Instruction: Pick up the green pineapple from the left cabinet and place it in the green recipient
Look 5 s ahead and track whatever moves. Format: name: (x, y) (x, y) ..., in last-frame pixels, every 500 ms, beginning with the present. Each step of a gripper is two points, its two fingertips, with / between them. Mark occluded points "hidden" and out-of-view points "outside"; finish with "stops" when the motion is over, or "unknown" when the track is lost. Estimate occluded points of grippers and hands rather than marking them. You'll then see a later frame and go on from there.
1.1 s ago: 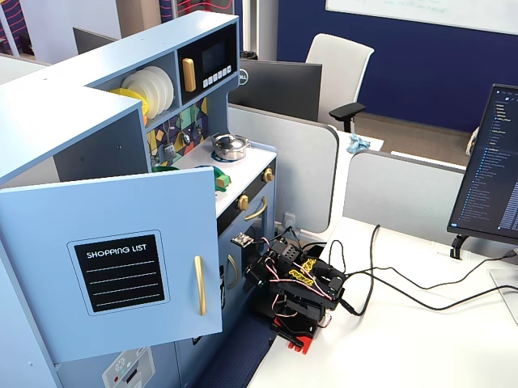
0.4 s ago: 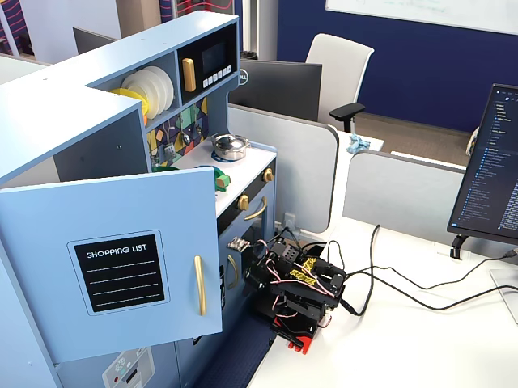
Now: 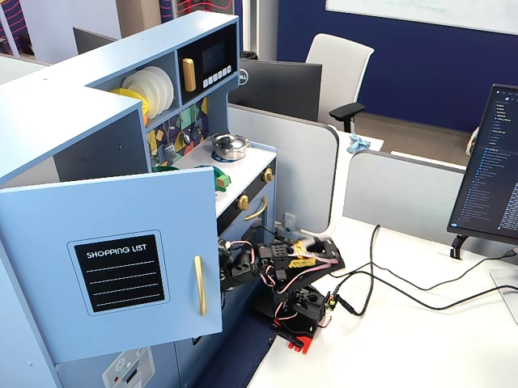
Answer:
black robot gripper: (197, 294)/(198, 289) (171, 272)/(172, 260) (151, 264)/(152, 245) (142, 265)/(144, 249) (134, 265)/(135, 252) (146, 270)/(147, 258) (164, 276)/(163, 264) (162, 237)/(165, 227) (160, 199)/(167, 190) (164, 176)/(174, 168) (193, 213)/(200, 206)

